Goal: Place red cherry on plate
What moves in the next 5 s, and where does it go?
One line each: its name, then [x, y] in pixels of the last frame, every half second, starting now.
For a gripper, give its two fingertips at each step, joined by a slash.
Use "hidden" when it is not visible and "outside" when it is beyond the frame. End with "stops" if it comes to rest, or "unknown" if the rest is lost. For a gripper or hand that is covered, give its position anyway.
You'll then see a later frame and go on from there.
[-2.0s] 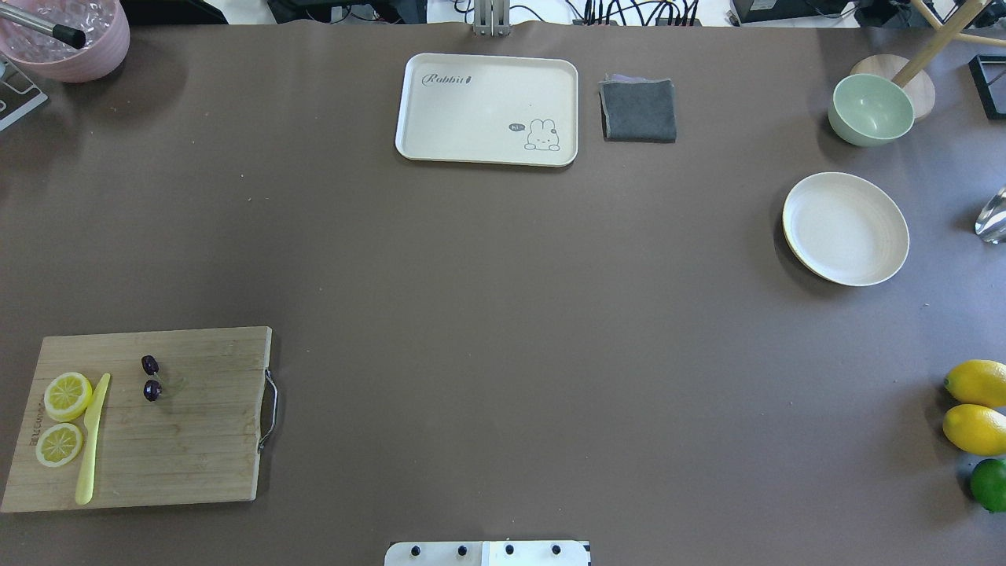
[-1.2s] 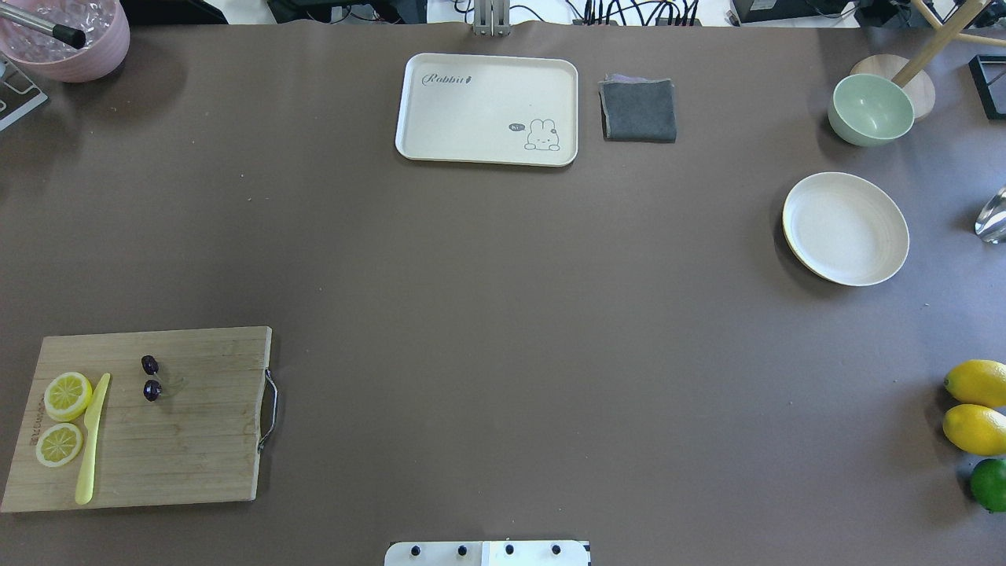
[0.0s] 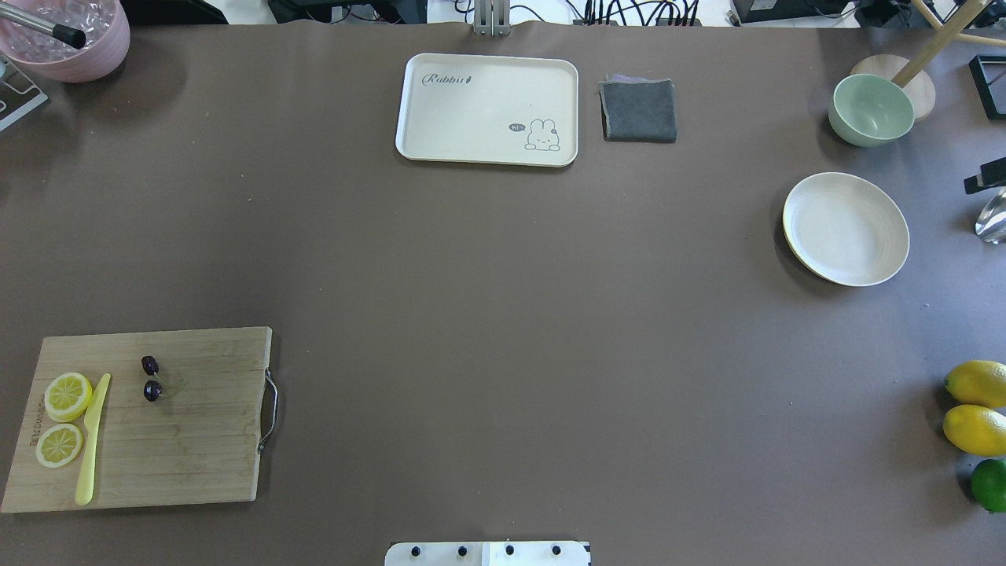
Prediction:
round white plate: [846, 228] [846, 228] [846, 228] [835, 225] [777, 214] [621, 216] [525, 248] [482, 280] [468, 289] stops
robot's left gripper: outside outside outside outside outside outside outside outside outside outside/[10, 257] [43, 326]/[95, 334]
robot's right gripper: [962, 189]/outside [889, 215]/[932, 221] [898, 236]/[930, 241] [891, 237]/[898, 238] [834, 218]/[837, 219] [671, 231]/[673, 232] [555, 285]/[557, 286] [521, 301]/[542, 309] [562, 228]/[620, 243] [734, 159]/[796, 161] [909, 149]/[971, 137]

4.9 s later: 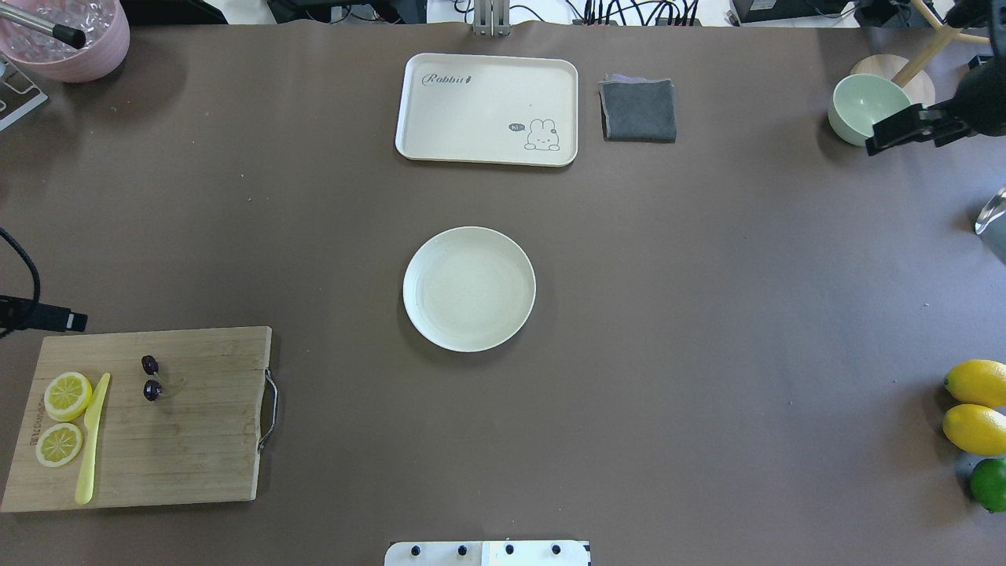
pair of dark red cherries: [153, 379] [153, 379] [153, 379] [153, 379] [145, 381] [151, 379] [198, 359] [339, 299] [406, 293] [465, 289] [465, 289]
robot's left gripper: [26, 314]/[79, 322] [81, 329]/[127, 334] [120, 344]/[160, 340] [131, 361]/[168, 354] [141, 362]/[156, 359] [152, 359]/[158, 358] [207, 332]/[213, 330] [329, 277]/[335, 275] [428, 253]/[434, 250] [419, 257]/[459, 240] [332, 227]/[394, 212]
robot's right gripper: [870, 149]/[932, 140] [985, 147]/outside [1002, 150]/outside outside outside outside outside outside outside outside outside

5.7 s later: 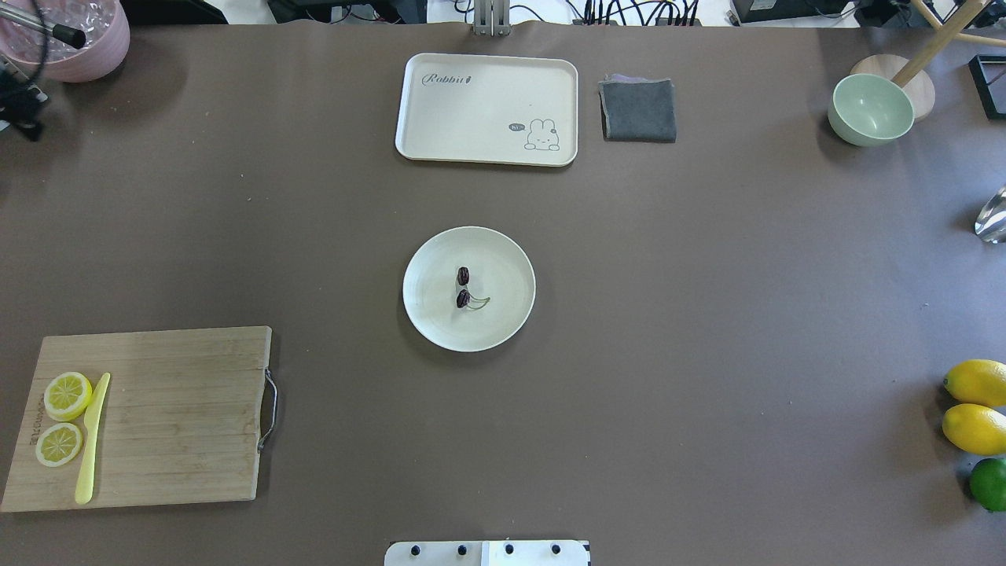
robot's left gripper: outside/[40, 136] outside outside outside outside outside stops

